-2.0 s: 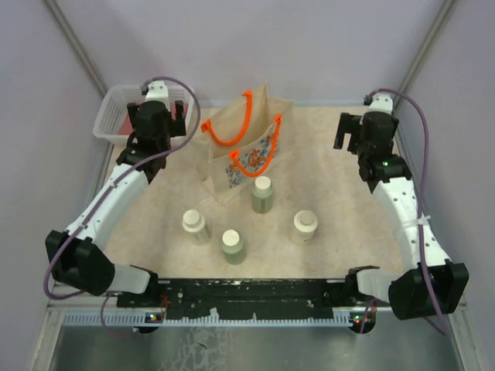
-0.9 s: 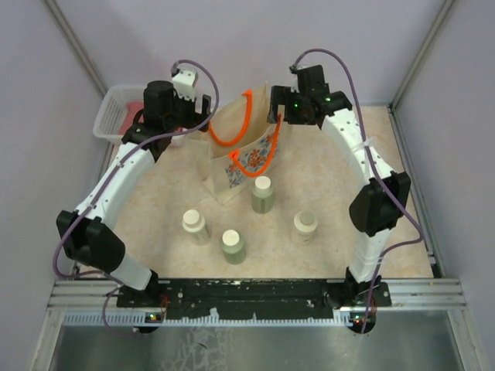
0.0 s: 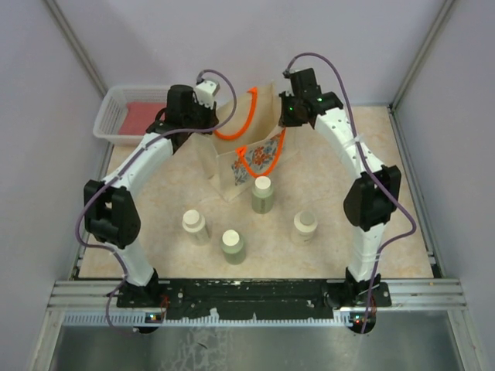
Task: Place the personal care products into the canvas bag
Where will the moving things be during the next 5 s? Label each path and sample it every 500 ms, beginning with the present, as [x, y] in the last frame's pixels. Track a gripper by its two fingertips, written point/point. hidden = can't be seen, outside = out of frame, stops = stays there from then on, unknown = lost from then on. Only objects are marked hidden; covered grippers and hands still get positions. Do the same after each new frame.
canvas bag with orange handles: [244, 143] [259, 140] [265, 140] [271, 138] stops
green bottle with white cap: [262, 195] [262, 195] [262, 195] [262, 195] [262, 195] [262, 195] [262, 195] [262, 195] [262, 195] [263, 198] [260, 157]
robot's left gripper: [216, 120]/[218, 121] [233, 106]/[235, 108] [244, 105]/[245, 106] [249, 103]/[250, 104] [252, 104]/[253, 106] [250, 109]/[251, 110] [249, 111]/[251, 112] stops
robot's right gripper: [282, 124]/[283, 124] [286, 137]/[287, 137] [286, 149]/[291, 149] [288, 149]/[315, 148] [289, 151]/[318, 148] [271, 165]/[297, 156] [253, 191]/[273, 174] [257, 202]/[274, 185] [254, 204]/[270, 186] [257, 202]/[270, 189] [255, 159]/[272, 144]

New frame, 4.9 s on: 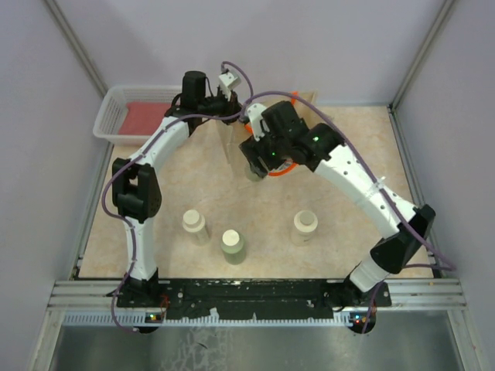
canvas bag with orange handles: [273, 138] [274, 139] [273, 144] [271, 148] [272, 149] [278, 152] stops
green bottle with white cap: [258, 163] [272, 110] [273, 136] hidden hidden hidden hidden hidden [283, 154] hidden hidden
robot's right gripper: [254, 168]/[270, 153] [270, 109]/[290, 97] [264, 140]/[280, 129] [282, 158]/[298, 149] [296, 156]/[312, 147] [307, 160]/[323, 150] [305, 162]/[322, 152] [305, 150]/[329, 140] [313, 129]/[344, 118] [290, 181]/[315, 165] [295, 216]/[319, 202]

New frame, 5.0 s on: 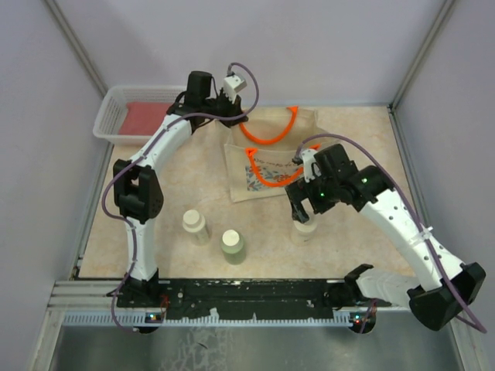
wide cream bottle: [304, 227] [304, 227] [304, 228] [307, 232] [308, 233] [308, 233] [300, 202] [280, 174] [284, 128] [293, 143] [312, 148]
robot's right gripper: [294, 217]/[318, 202] [290, 228]/[317, 217] [293, 224]/[313, 218] [296, 228]/[316, 221] [295, 231]/[319, 223] [298, 232]/[317, 225] [288, 212]/[309, 205] [273, 172]/[293, 165] [281, 122]/[301, 115] [283, 143]/[302, 137] [303, 154]/[322, 145]

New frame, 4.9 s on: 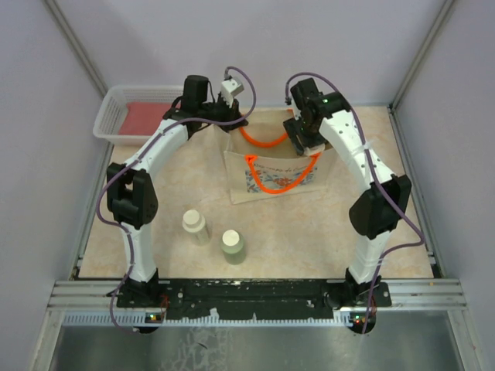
wide cream bottle: [312, 148] hidden hidden hidden hidden [301, 173] [298, 171] hidden hidden [298, 170] [298, 170]
robot's right gripper: [303, 153]/[322, 144] [300, 160]/[318, 151] [294, 167]/[311, 158] [295, 167]/[312, 158] [292, 185]/[308, 175] [292, 185]/[308, 175] [286, 167]/[312, 155] [282, 169]/[309, 151] [242, 205]/[258, 177] [223, 224]/[232, 195] [226, 247]/[232, 219]

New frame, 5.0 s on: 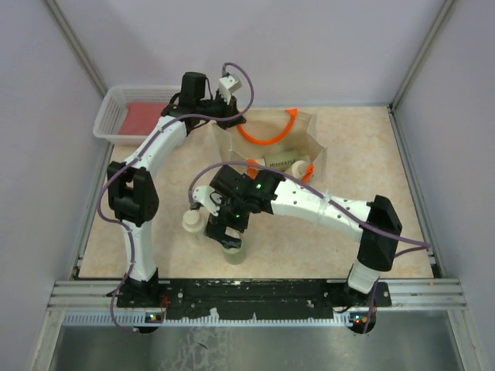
green bottle with white cap: [233, 247] [233, 247] [233, 246] [238, 237] [261, 193] [280, 152] [267, 149] [255, 158] hidden hidden [244, 166]
robot's right gripper: [226, 247]/[232, 219] [229, 260]/[234, 233] [229, 256]/[233, 236] [233, 244]/[241, 225] [250, 184]/[268, 169] [277, 145]/[298, 137] [264, 150]/[283, 142] [247, 162]/[264, 156] [239, 169]/[256, 162] [239, 175]/[256, 167] [232, 164]/[256, 153]

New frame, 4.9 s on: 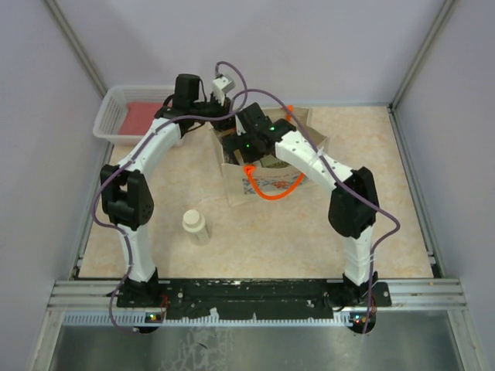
slim cream bottle: [196, 226] [196, 226] [196, 226] [196, 226] [196, 226] [196, 226] [196, 226] [197, 226] [228, 222] [268, 186] [278, 154]
robot's right gripper: [232, 167]/[255, 156] [269, 159]/[296, 150] [260, 148]/[290, 132] [216, 200]/[231, 172] [197, 223]/[205, 195] [192, 239]/[197, 211] [193, 240]/[198, 213] [192, 235]/[196, 215] [228, 227]/[236, 209] [257, 193]/[272, 175] [275, 154]/[294, 142]

